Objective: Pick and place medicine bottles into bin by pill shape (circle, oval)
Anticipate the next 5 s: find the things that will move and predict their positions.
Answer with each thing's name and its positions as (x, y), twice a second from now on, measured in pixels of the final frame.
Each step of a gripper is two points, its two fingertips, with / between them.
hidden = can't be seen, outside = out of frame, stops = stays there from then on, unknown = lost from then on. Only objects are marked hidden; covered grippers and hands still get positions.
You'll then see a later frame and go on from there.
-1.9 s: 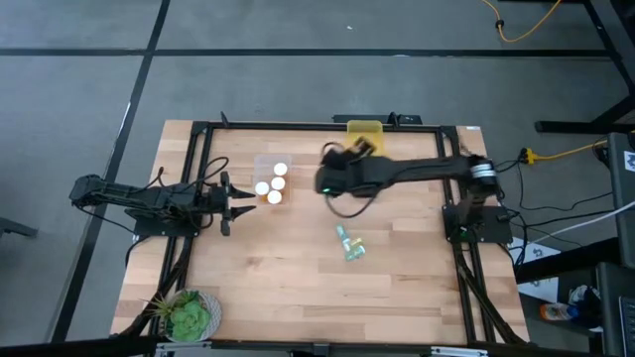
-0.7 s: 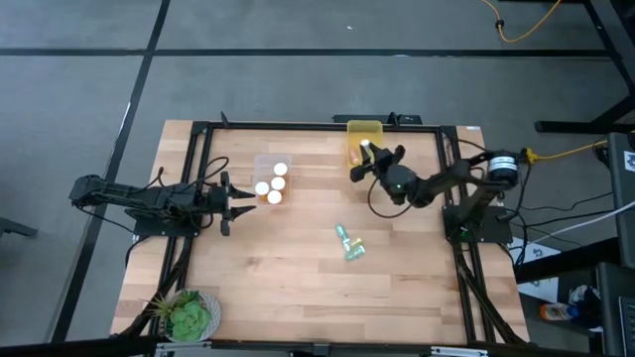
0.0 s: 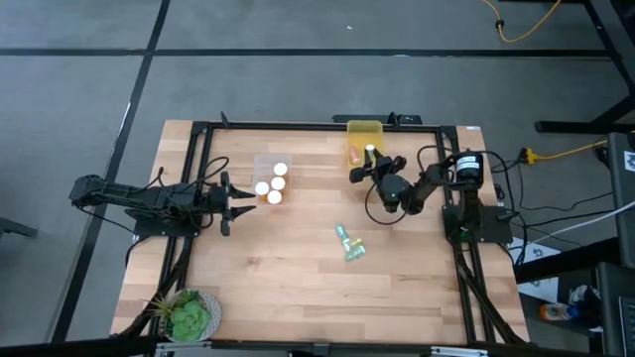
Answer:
green vial with white cap: (342, 234) (342, 234) (342, 234) (342, 234) (342, 234) hidden hidden hidden hidden hidden (368, 148)
robot's right gripper: (366, 149)/(372, 148) (362, 148)/(373, 145) (359, 148)/(371, 144) (343, 209)/(350, 201) (347, 226)/(357, 219) (339, 242)/(347, 233) (340, 237)/(347, 229) (344, 214)/(348, 209) (361, 162)/(367, 158) (366, 153)/(376, 149) (354, 180)/(363, 172)

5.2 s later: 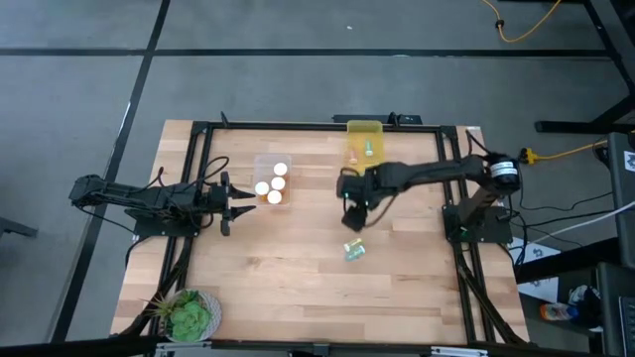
yellow vial with white cap: (353, 244) (353, 244) (353, 244) hidden hidden hidden hidden hidden (366, 156) stops
robot's right gripper: (354, 213)/(361, 203) (360, 248)/(363, 237) (358, 249)/(360, 236) (356, 245)/(358, 233) (353, 243)/(354, 231) (347, 230)/(348, 225) (360, 183)/(365, 178) (368, 155)/(377, 150) (352, 199)/(358, 190) (358, 254)/(360, 243) (358, 267)/(359, 256)

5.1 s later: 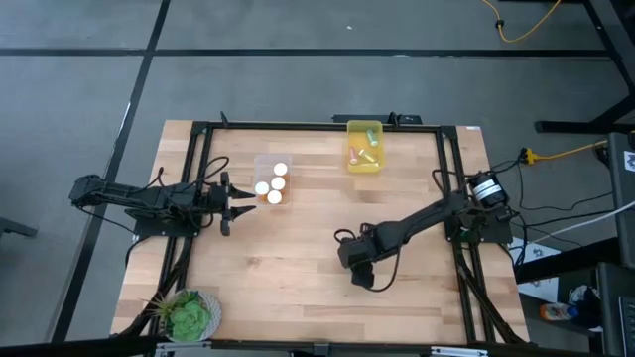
robot's right gripper: (357, 265)/(359, 254) (351, 215)/(352, 211) (365, 158)/(369, 154) (356, 154)/(366, 146) (335, 184)/(341, 172) (331, 218)/(330, 205) (369, 219)/(368, 206) (392, 220)/(389, 207) (399, 216)/(397, 201) stops

